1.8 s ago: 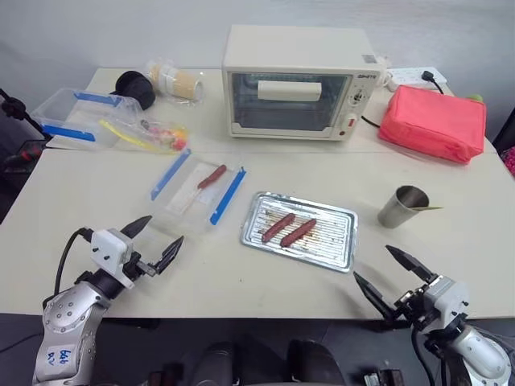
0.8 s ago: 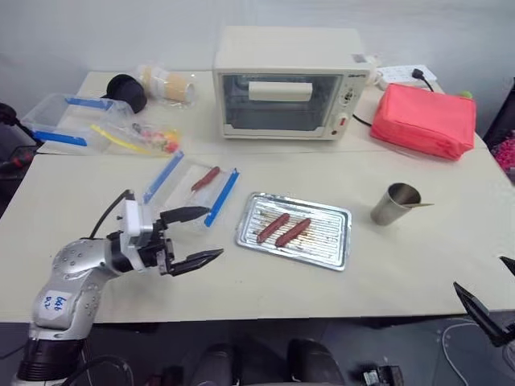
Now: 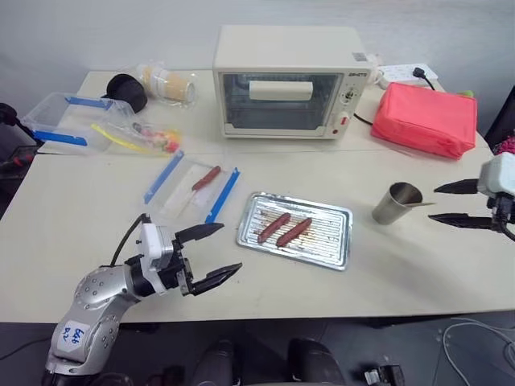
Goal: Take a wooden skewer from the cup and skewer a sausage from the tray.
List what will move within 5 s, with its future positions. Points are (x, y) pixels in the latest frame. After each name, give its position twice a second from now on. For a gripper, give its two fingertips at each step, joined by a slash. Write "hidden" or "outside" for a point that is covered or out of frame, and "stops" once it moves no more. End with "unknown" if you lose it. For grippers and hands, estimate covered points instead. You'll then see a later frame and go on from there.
wooden skewer: (406, 205) (406, 205) (403, 194) (400, 183) (396, 196) stops
wooden skewer: (405, 206) (405, 206) (402, 195) (398, 184) (395, 198) stops
metal cup: (398, 203) (398, 203) (391, 201) (384, 199) stops
left gripper: (224, 224)/(242, 263) (224, 221)/(243, 259) (224, 220)/(243, 258) (224, 219)/(244, 257) (226, 217)/(245, 255) stops
right gripper: (434, 191)/(427, 216) (419, 193)/(415, 217) (419, 181)/(417, 196) (419, 169)/(418, 175) (394, 188)/(393, 194) (389, 183)/(392, 207) (390, 190)/(391, 200) (395, 188)/(395, 202) (400, 189)/(399, 201) (403, 183)/(402, 188) (410, 181)/(407, 194)

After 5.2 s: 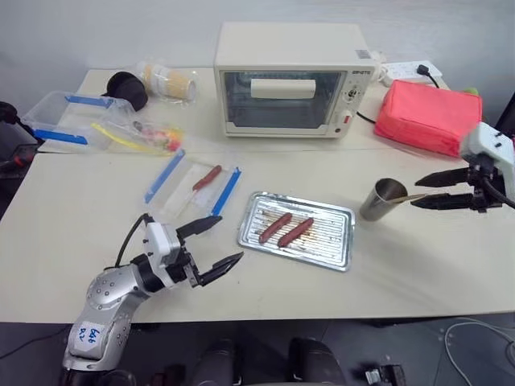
wooden skewer: (397, 199) (395, 199) (395, 199) (395, 199) (394, 198) (394, 197) (398, 181) (384, 158) (304, 185) (298, 182) (287, 182)
left gripper: (223, 217)/(244, 253) (222, 219)/(243, 253) (222, 218)/(243, 253) (221, 217)/(243, 252) (220, 216)/(242, 250) (220, 215)/(242, 249) (220, 214)/(242, 248) (237, 198)/(257, 236) (276, 167)/(293, 204) (288, 176)/(294, 190) (282, 181)/(283, 185)
right gripper: (414, 184)/(410, 203) (413, 191)/(401, 217) (399, 190)/(388, 218) (384, 190)/(373, 220) (384, 191)/(379, 206) (385, 193)/(385, 198) (403, 164)/(403, 169) (407, 122)/(407, 127) (323, 154)/(322, 159) (318, 151)/(317, 155) (317, 153)/(318, 159)

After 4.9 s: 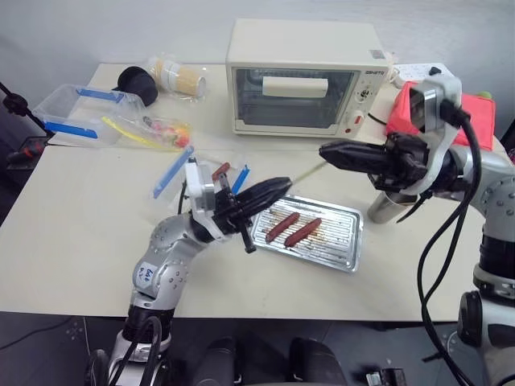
wooden skewer: (296, 180) (250, 190) (205, 201) (169, 208) (170, 208) (175, 207) (220, 255) (229, 253) (235, 253) (248, 243) (229, 236)
red sausage: (303, 232) (301, 232) (300, 232) (298, 232) (296, 232) (295, 230) (292, 230) (289, 234) (286, 238) (289, 232) (271, 223)
red sausage: (282, 227) (281, 227) (280, 227) (277, 227) stops
left gripper: (291, 179)/(292, 183) (246, 190)/(248, 193) (202, 200)/(204, 203) (167, 207)/(170, 210) (169, 206)/(171, 209) (174, 206)/(176, 209) (218, 253)/(219, 257) (226, 250)/(228, 255) (233, 250)/(234, 255) (245, 240)/(246, 244) (227, 233)/(227, 238)
right gripper: (319, 148)/(319, 153) (308, 173)/(311, 185) (296, 199)/(302, 218) (286, 220)/(295, 244) (284, 227)/(289, 241) (283, 230)/(286, 239) (279, 228)/(282, 238) (274, 233)/(278, 243) (272, 236)/(274, 246) (274, 231)/(277, 240) (282, 216)/(289, 241)

